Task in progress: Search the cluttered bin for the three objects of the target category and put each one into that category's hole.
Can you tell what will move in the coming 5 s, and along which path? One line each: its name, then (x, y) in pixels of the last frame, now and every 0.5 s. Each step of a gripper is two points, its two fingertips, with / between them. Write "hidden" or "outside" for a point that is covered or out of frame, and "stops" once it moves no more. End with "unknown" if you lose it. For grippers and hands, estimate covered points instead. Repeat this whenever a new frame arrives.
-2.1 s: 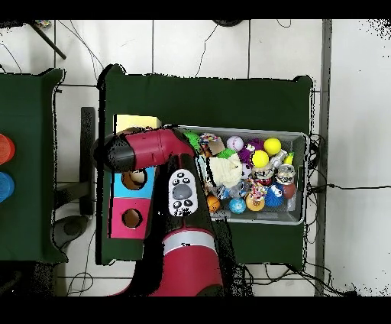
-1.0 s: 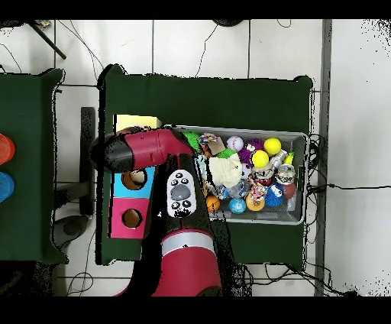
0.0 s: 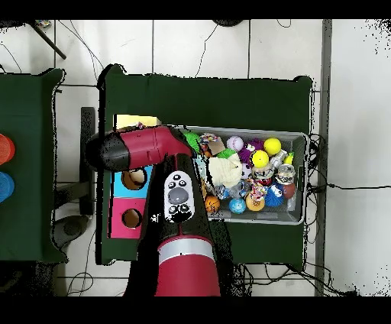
gripper: (141, 133)/(141, 133) (140, 132)/(140, 132) (140, 132)/(140, 132) (140, 132)/(140, 132) (138, 127)/(138, 127) (135, 119)/(135, 119) (134, 117)/(134, 117) stops

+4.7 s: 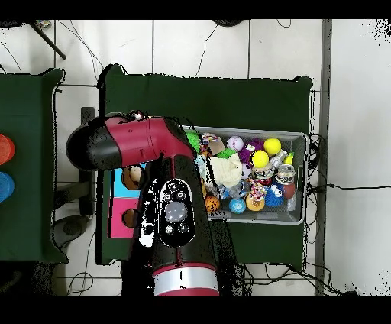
gripper: (134, 115)/(134, 115) (134, 114)/(134, 114) (134, 111)/(134, 111) (138, 109)/(138, 109) (142, 110)/(142, 110) (144, 110)/(144, 110) (144, 110)/(144, 110) (144, 110)/(144, 110) (145, 112)/(145, 112) (147, 117)/(147, 117) (147, 118)/(147, 118)

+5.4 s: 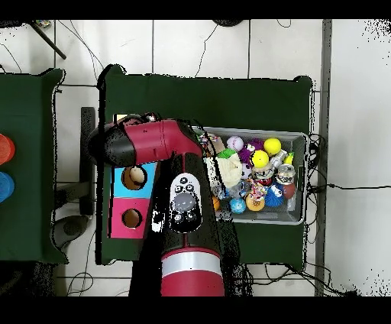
toy in colourful patterned wrapper: hidden hidden hidden (141, 128) (140, 128) (137, 128) (134, 128) (133, 128) (133, 128) (134, 131) (135, 134)
gripper: (148, 118)/(148, 118) (151, 117)/(151, 117) (152, 120)/(152, 120) (149, 124)/(149, 124) (149, 125)/(149, 125) (149, 125)/(149, 125) (142, 126)/(142, 126) (139, 126)/(139, 126) (139, 126)/(139, 126) (140, 129)/(140, 129) (141, 135)/(141, 135)

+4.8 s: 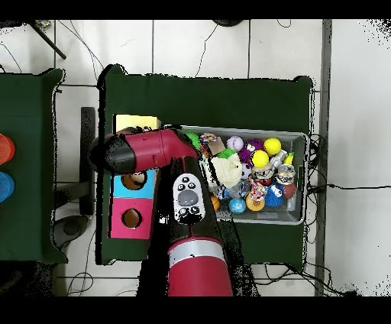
gripper: (141, 132)/(141, 132) (142, 137)/(142, 137) (142, 139)/(142, 139) (142, 139)/(142, 139) (141, 139)/(141, 139) (135, 131)/(135, 131) (133, 126)/(133, 126) (134, 127)/(134, 127) (142, 123)/(142, 123) (164, 117)/(164, 117) (182, 123)/(189, 122)

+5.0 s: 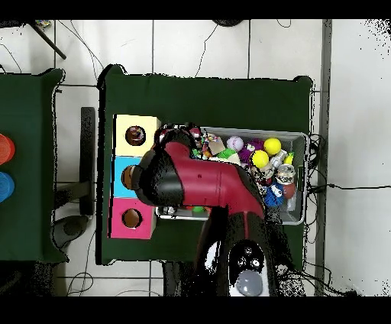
gripper: (182, 124)/(195, 124) (203, 137)/(217, 137) (214, 142)/(229, 143) (218, 142)/(233, 143) (233, 143)/(247, 146) (269, 146)/(283, 151) (268, 151)/(281, 154) (251, 141)/(264, 143) (237, 145)/(250, 145) (226, 165)/(239, 164) (225, 178)/(237, 178)

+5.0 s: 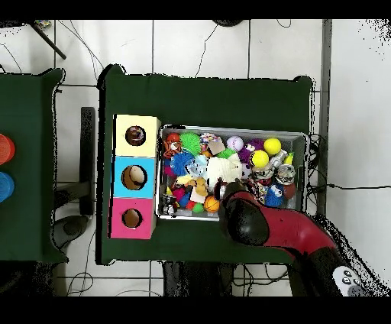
gripper: (225, 178)/(237, 178) (239, 184)/(251, 184) (246, 181)/(259, 183) (247, 181)/(259, 182) (248, 183)/(260, 185) (247, 184)/(259, 186) (244, 186)/(256, 188) (247, 186)/(259, 188) (247, 186)/(259, 187) (244, 184)/(255, 185) (243, 180)/(255, 180)

